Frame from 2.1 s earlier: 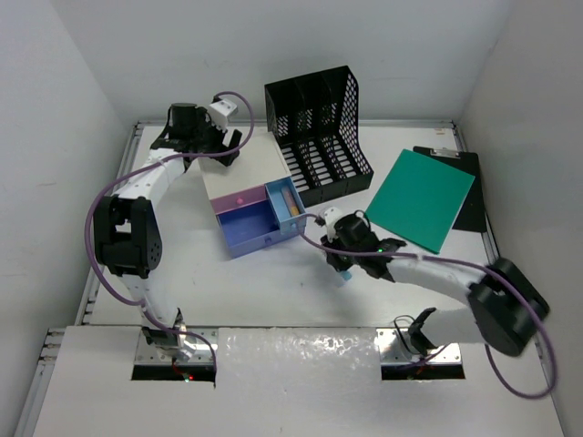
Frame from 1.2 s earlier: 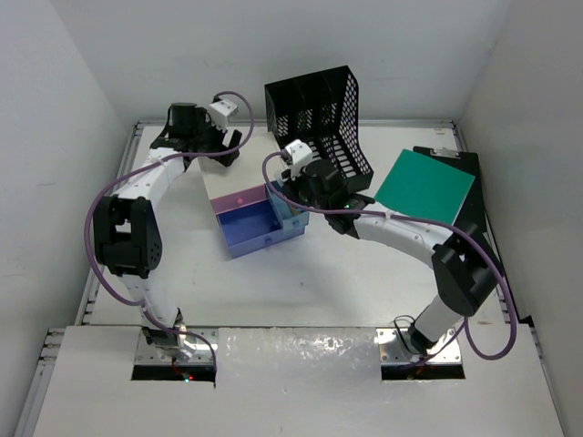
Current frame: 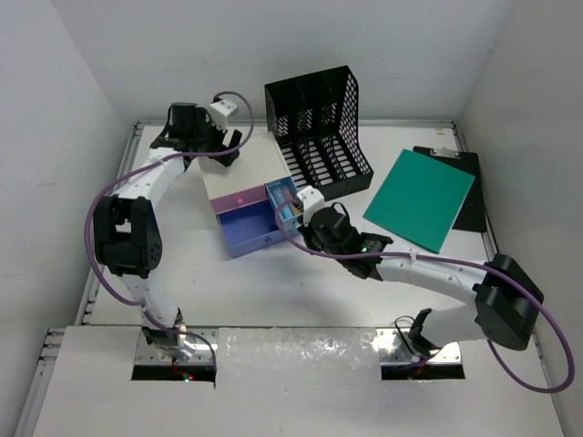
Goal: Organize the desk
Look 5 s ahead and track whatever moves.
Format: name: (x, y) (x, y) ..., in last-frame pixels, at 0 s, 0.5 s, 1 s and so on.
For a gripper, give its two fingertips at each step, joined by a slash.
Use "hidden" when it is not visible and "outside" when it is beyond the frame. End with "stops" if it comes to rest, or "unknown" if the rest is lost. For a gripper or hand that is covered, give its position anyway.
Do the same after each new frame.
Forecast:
light blue highlighter: (283, 205) (281, 203) (276, 196) hidden hidden hidden hidden hidden hidden hidden hidden
small light blue drawer: (286, 205) (284, 202) (277, 188) (270, 172) (269, 170) stops
wide purple-blue drawer: (260, 226) (260, 226) (260, 226) (259, 225) (258, 224) (256, 220) (249, 204) (245, 194) stops
robot's right gripper: (302, 230)/(303, 230) (298, 222)/(298, 222) (289, 197)/(290, 197) (281, 184)/(281, 184) (281, 215)/(281, 215) (275, 249)/(275, 249) (259, 220)/(260, 220) (263, 205)/(264, 205) (308, 174)/(327, 165) (417, 224)/(437, 244) (430, 234)/(450, 256)

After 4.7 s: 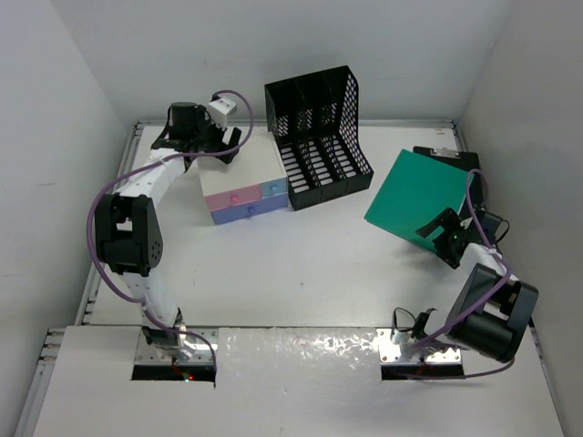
white drawer cabinet: (242, 177) (242, 177) (242, 177) (249, 182) (283, 206) (309, 220) (307, 217) (293, 204) (260, 186) stops
small light blue drawer: (267, 168) (267, 168) (267, 168) (274, 172) (307, 190) (331, 200) (331, 200) hidden hidden hidden (280, 169)
wide purple-blue drawer: (244, 193) (244, 193) (244, 193) (251, 197) (288, 217) (313, 229) (311, 226) (298, 216) (264, 201) (261, 198) hidden
green folder: (420, 200) (420, 200) (421, 199) (413, 196) (410, 205) (408, 208) (407, 209) (407, 210) (405, 211) (408, 204) (408, 196)
black mesh file rack: (318, 138) (318, 138) (318, 138) (319, 137) (326, 132) (330, 129) stops
robot's left gripper: (217, 135)/(239, 151) (216, 136)/(239, 152) (223, 138)/(246, 156) (273, 152)/(290, 177) (344, 163)/(351, 196) (309, 161)/(322, 192) (329, 197)/(338, 232) (306, 192)/(316, 218) (268, 173)/(277, 199) (298, 161)/(305, 196) (369, 217)/(362, 250)
robot's right gripper: (418, 232)/(437, 252) (436, 230)/(458, 252) (433, 226)/(447, 240) (426, 233)/(427, 234) (422, 238)/(422, 239) (420, 244)/(420, 245) (420, 247)/(421, 247) (420, 247)/(421, 248) (420, 248)/(420, 249) (420, 234)/(420, 235) (426, 218)/(427, 219)

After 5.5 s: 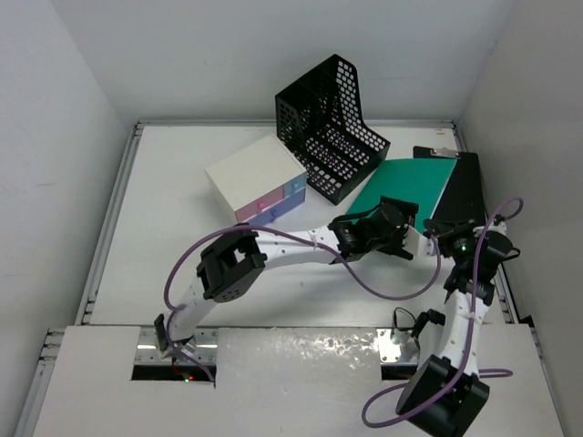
green folder: (402, 198) (392, 206) (390, 209) (389, 211) (402, 203) (449, 165) (453, 143) (423, 131) (392, 119) (374, 111) (364, 112)
robot's left gripper: (401, 202)/(398, 233) (396, 225)/(396, 227) (392, 229)/(392, 230) (391, 232)/(391, 233) (386, 227)/(380, 259) (365, 140)/(381, 184) (272, 79)/(305, 98) (266, 83)/(298, 96) (277, 93)/(287, 96) (286, 92)/(287, 93) (278, 90)/(298, 100)
robot's right gripper: (425, 220)/(425, 220) (418, 219)/(422, 232) (419, 216)/(425, 237) (418, 216)/(419, 225) (423, 211)/(424, 212) (466, 162)/(469, 163) (475, 145)/(478, 146) (450, 121)/(452, 121) (414, 117)/(417, 117) (386, 109)/(389, 108) (385, 116)/(388, 115)

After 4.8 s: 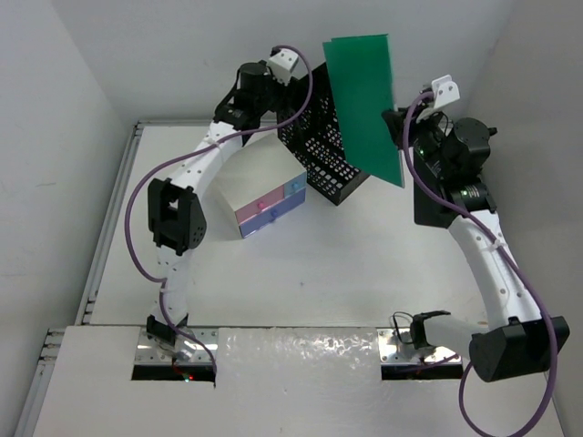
green folder: (364, 108) (363, 116) (359, 94) (359, 108) (362, 115) (360, 108) (353, 93) (332, 97) (323, 101) (322, 114) (325, 123)
robot's left gripper: (278, 88)/(294, 97) (286, 94)/(290, 96) (285, 92)/(289, 94) (283, 91)/(299, 104) (275, 106)/(306, 113) (285, 122)/(292, 123) stops
robot's right gripper: (386, 110)/(389, 109) (382, 117)/(385, 115) (381, 103)/(384, 102) (379, 112)/(381, 110) (380, 118)/(383, 117) (381, 118)/(384, 117) (372, 108)/(375, 107) (340, 119)/(342, 118) (332, 134)/(334, 133) (317, 148)/(340, 140) (321, 95)/(328, 92)

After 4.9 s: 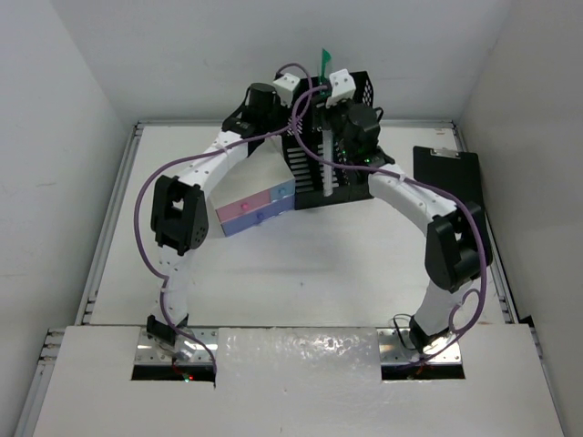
green folder: (325, 123) (326, 122) (330, 125) (344, 126) stops
black clipboard: (448, 188) (448, 188) (448, 188) (448, 188) (449, 188) (449, 188) (449, 188) (449, 188) (448, 188) (444, 187) (435, 188)
robot's left gripper: (285, 119)/(289, 121) (282, 118)/(286, 120) (282, 117)/(288, 120) (272, 115)/(299, 130) (270, 111)/(297, 127) (264, 109)/(290, 127) (259, 98)/(287, 118) (250, 89)/(279, 111) (246, 92)/(276, 114) (248, 101)/(276, 122) (246, 98)/(275, 121)
robot's right gripper: (315, 98)/(332, 92) (328, 97)/(330, 96) (326, 123)/(332, 121) (431, 110)/(461, 114) (420, 141)/(442, 146) (421, 150)/(442, 153) (416, 157)/(428, 160) (403, 169)/(419, 170) (426, 150)/(442, 150) (422, 153)/(429, 154) (383, 172)/(389, 173)

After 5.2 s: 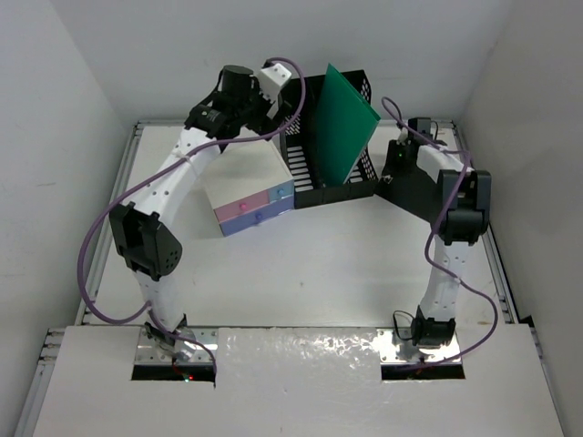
black clipboard: (431, 188) (431, 188) (431, 188) (428, 188) (430, 195) (430, 197) (430, 198) (431, 195) (420, 203) (415, 210) (414, 215)
robot's left gripper: (247, 100)/(275, 123) (249, 101)/(277, 124) (250, 103)/(277, 126) (252, 108)/(278, 132) (257, 113)/(282, 139) (258, 114)/(283, 140) (268, 120)/(288, 150) (320, 147)/(323, 187) (369, 194)/(352, 220) (378, 177)/(363, 200) (390, 166)/(376, 191)
robot's right gripper: (384, 174)/(391, 175) (393, 169)/(399, 170) (395, 168)/(397, 169) (392, 174)/(393, 174) (393, 190)/(394, 190) (392, 195)/(394, 194) (393, 199)/(393, 199) (395, 181)/(396, 181) (394, 191)/(395, 191) (396, 194)/(396, 194) (393, 202)/(394, 202)

